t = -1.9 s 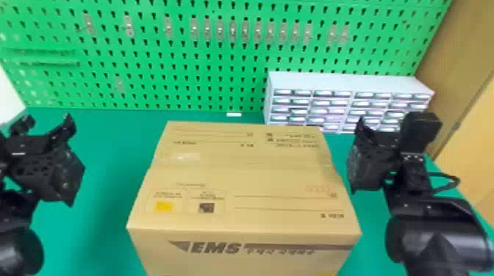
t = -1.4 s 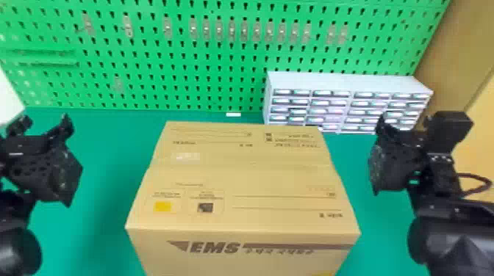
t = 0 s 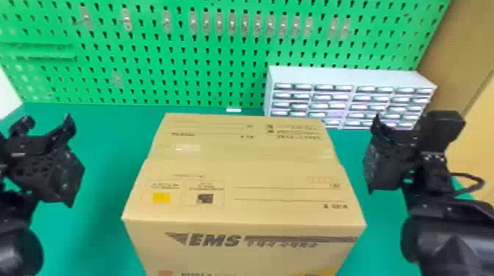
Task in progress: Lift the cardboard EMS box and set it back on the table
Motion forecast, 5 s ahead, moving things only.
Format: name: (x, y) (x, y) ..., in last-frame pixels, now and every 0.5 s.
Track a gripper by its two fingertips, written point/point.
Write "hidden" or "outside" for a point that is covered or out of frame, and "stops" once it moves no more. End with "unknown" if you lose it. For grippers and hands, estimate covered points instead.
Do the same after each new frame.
cardboard EMS box: (243, 204) (244, 199) (245, 194) (245, 187) (245, 184) (245, 183) (245, 183) (241, 182) (231, 181) (220, 180) (217, 180)
left gripper: (30, 119)/(68, 116) (31, 117)/(69, 115) (31, 117)/(69, 114) (31, 116)/(69, 114) (31, 116)/(69, 114) (35, 122)/(73, 119) (50, 127)/(86, 126) (62, 125)/(98, 125) (75, 122)/(111, 122) (88, 119)/(124, 119) (87, 118)/(123, 119)
right gripper: (377, 115)/(422, 118) (375, 114)/(421, 117) (374, 114)/(419, 117) (373, 114)/(418, 117) (373, 115)/(418, 118) (373, 124)/(416, 128) (367, 133)/(408, 139) (356, 131)/(396, 138) (342, 127)/(381, 133) (328, 123)/(365, 129) (324, 121)/(361, 126)

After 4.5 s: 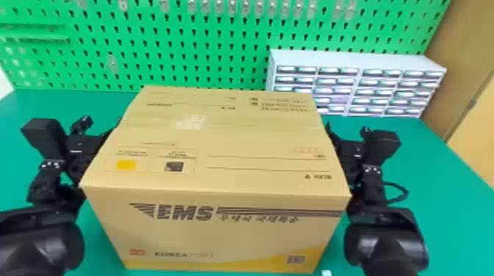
cardboard EMS box: (220, 180) (217, 180) (216, 180) (214, 170) (212, 158) (211, 148) (209, 147) (208, 147) (208, 146) (208, 146) (212, 160)
left gripper: (88, 119)/(124, 119) (87, 118)/(123, 119) (87, 118)/(122, 119) (83, 107)/(118, 108) (78, 94)/(114, 95) (74, 83)/(110, 85) (72, 82)/(109, 84) (70, 81)/(107, 83) (69, 81)/(107, 82) (70, 81)/(107, 82) (78, 94)/(114, 96)
right gripper: (328, 123)/(365, 129) (324, 121)/(361, 126) (321, 120)/(358, 126) (322, 110)/(359, 115) (322, 97)/(360, 102) (323, 87)/(361, 91) (322, 86)/(361, 90) (322, 85)/(361, 88) (322, 84)/(361, 88) (322, 84)/(361, 88) (321, 98)/(360, 102)

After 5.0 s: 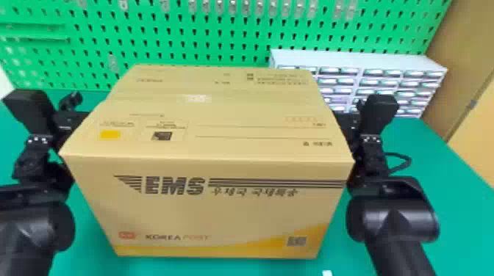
cardboard EMS box: (212, 160) (215, 178) (215, 182) stops
left gripper: (78, 94)/(114, 96) (86, 113)/(121, 115) (89, 123)/(124, 124) (73, 126)/(109, 126) (44, 126)/(81, 124) (39, 122)/(76, 120) (41, 118)/(78, 116) (40, 117)/(77, 115) stops
right gripper: (321, 98)/(360, 102) (318, 117)/(356, 122) (318, 127)/(355, 131) (328, 131)/(366, 137) (358, 131)/(398, 137) (370, 127)/(410, 134) (370, 125)/(410, 131) (373, 125)/(413, 131) (375, 125)/(416, 131) stops

